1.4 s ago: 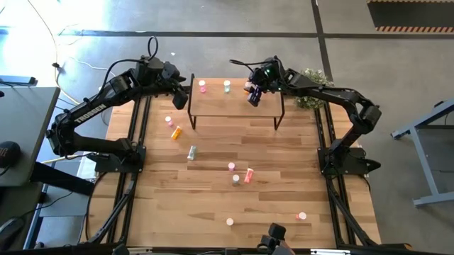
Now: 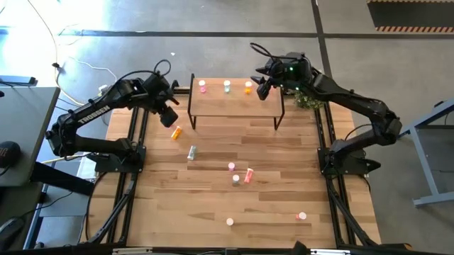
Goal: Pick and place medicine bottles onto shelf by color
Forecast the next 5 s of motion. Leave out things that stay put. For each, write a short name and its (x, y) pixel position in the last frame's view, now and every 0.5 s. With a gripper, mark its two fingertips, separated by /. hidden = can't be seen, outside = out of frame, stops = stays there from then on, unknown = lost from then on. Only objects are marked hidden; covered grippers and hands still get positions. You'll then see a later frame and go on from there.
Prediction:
robot's left gripper: (167, 107)/(172, 113) (165, 118)/(167, 125) (163, 121)/(164, 129) (167, 116)/(170, 123) (165, 117)/(169, 123) (165, 115)/(171, 120) (164, 115)/(170, 119) (165, 118)/(171, 122) (165, 118)/(170, 122) stops
robot's right gripper: (251, 77)/(256, 71) (248, 94)/(252, 87) (253, 87)/(258, 79) (268, 74)/(274, 66) (272, 71)/(277, 64) stops

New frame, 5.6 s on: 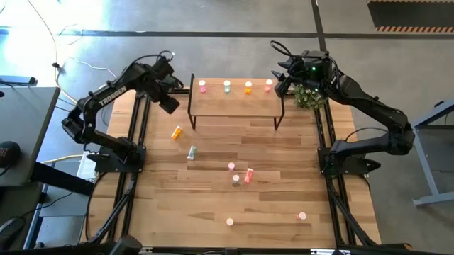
robot's left gripper: (164, 102)/(168, 105) (173, 81)/(178, 84) (195, 80)/(198, 83) (201, 93)/(204, 97) (199, 97)/(203, 101) (198, 97)/(202, 101) (198, 97)/(201, 101) (199, 96)/(202, 100) stops

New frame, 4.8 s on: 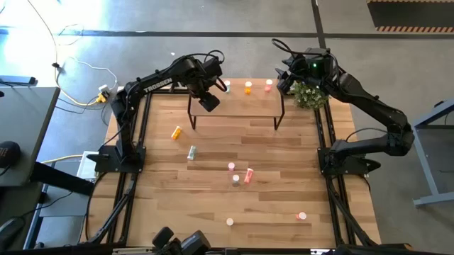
robot's left gripper: (200, 98)/(205, 102) (200, 96)/(204, 101) (199, 95)/(204, 100) (198, 93)/(203, 98) (194, 89)/(199, 95) (205, 111)/(207, 117) (199, 125)/(200, 130) (198, 129)/(199, 135) stops
robot's right gripper: (276, 69)/(282, 62) (276, 69)/(282, 62) (276, 69)/(282, 62) (276, 69)/(282, 62) (273, 77)/(279, 70) (264, 107)/(268, 101) (261, 141)/(264, 134) (253, 165)/(255, 156) (239, 178)/(240, 169) (236, 182)/(237, 173) (234, 183)/(236, 175)

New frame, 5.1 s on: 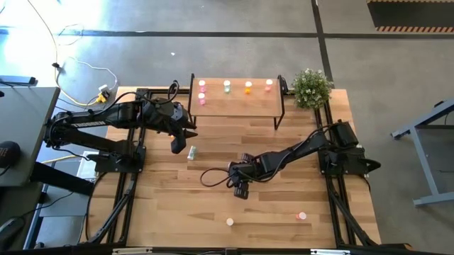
green bottle with white cap: hidden hidden hidden (231, 144) (233, 105) (235, 93) (230, 98) stops
robot's left gripper: (196, 129)/(197, 135) (196, 129)/(197, 135) (196, 123)/(197, 129) (193, 112)/(195, 118) (191, 107)/(194, 112) stops
robot's right gripper: (234, 184)/(236, 175) (234, 181)/(235, 177) (232, 180)/(234, 175) (229, 147)/(231, 143) (233, 100)/(235, 96) (233, 94)/(234, 89) (228, 103)/(229, 98) stops

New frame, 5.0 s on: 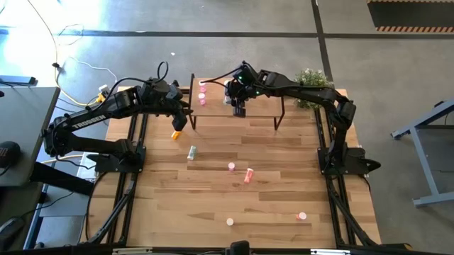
robot's left gripper: (190, 106)/(193, 111) (190, 106)/(193, 111) (190, 106)/(193, 111) (189, 107)/(192, 112) (178, 118)/(182, 122) (167, 126)/(172, 129) (170, 135)/(175, 137) (168, 133)/(175, 135) (169, 133)/(177, 136) (171, 135)/(178, 138) (172, 136)/(177, 138)
robot's right gripper: (227, 103)/(227, 96) (226, 101)/(227, 95) (228, 100)/(229, 93) (230, 99)/(231, 93) (236, 91)/(238, 85) (243, 84)/(245, 78) (244, 85)/(246, 79) stops

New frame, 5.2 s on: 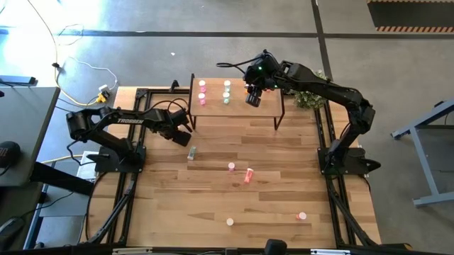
orange bottle with white cap: hidden hidden (182, 140) (194, 137) (203, 134) (207, 132) (210, 129) (212, 127) (214, 125) (215, 124) (218, 122)
robot's left gripper: (173, 136)/(177, 138) (172, 139)/(175, 141) (176, 143)/(179, 145) (192, 141)/(193, 144) (205, 139)/(205, 143) (208, 135)/(207, 140) (210, 130)/(209, 134) (217, 129)/(216, 133) stops
robot's right gripper: (246, 87)/(248, 81) (245, 89)/(247, 82) (239, 100)/(241, 94) (228, 116)/(230, 109) (217, 129)/(217, 121) (210, 128)/(211, 119) (209, 127)/(210, 118) (210, 126)/(211, 118) (212, 127)/(213, 120) stops

